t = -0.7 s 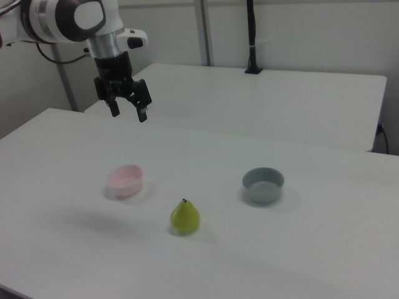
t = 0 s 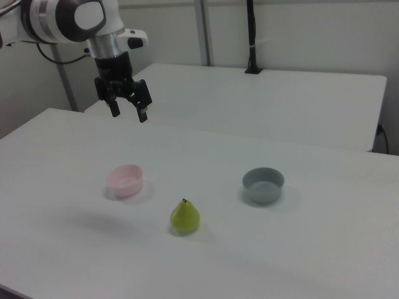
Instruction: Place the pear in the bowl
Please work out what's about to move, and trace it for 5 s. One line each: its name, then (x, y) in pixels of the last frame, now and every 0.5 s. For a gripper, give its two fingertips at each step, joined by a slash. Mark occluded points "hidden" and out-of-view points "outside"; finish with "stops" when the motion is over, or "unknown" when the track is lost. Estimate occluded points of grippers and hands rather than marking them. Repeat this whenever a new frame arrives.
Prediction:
green pear: (185, 217) (185, 217) (185, 217) (185, 217) (185, 217) (185, 217) (184, 194) (177, 164) (155, 136) (125, 134) (117, 143)
gripper: (144, 121)/(119, 116) (162, 127)/(138, 121) (177, 157)/(152, 149) (191, 203)/(167, 195) (198, 220)/(174, 212) (198, 221)/(176, 215) (199, 208)/(178, 202) (195, 164)/(173, 159) (174, 138)/(151, 134) (135, 137)/(113, 136) (128, 148)/(107, 148)

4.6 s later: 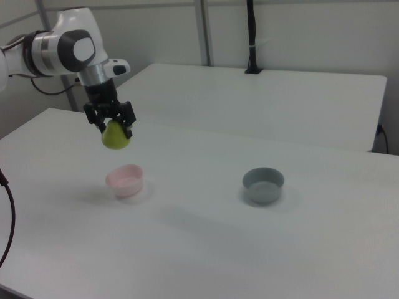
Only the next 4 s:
green pear: (115, 135) (117, 147) (119, 159) (121, 170) (122, 173) stops
gripper: (129, 138)/(108, 137) (130, 153)/(110, 152) (132, 168)/(112, 167) (134, 171)/(114, 170) (135, 172)/(113, 171) (135, 170)/(113, 169) (128, 147)/(106, 145) (134, 128)/(109, 126) (142, 121)/(117, 117)

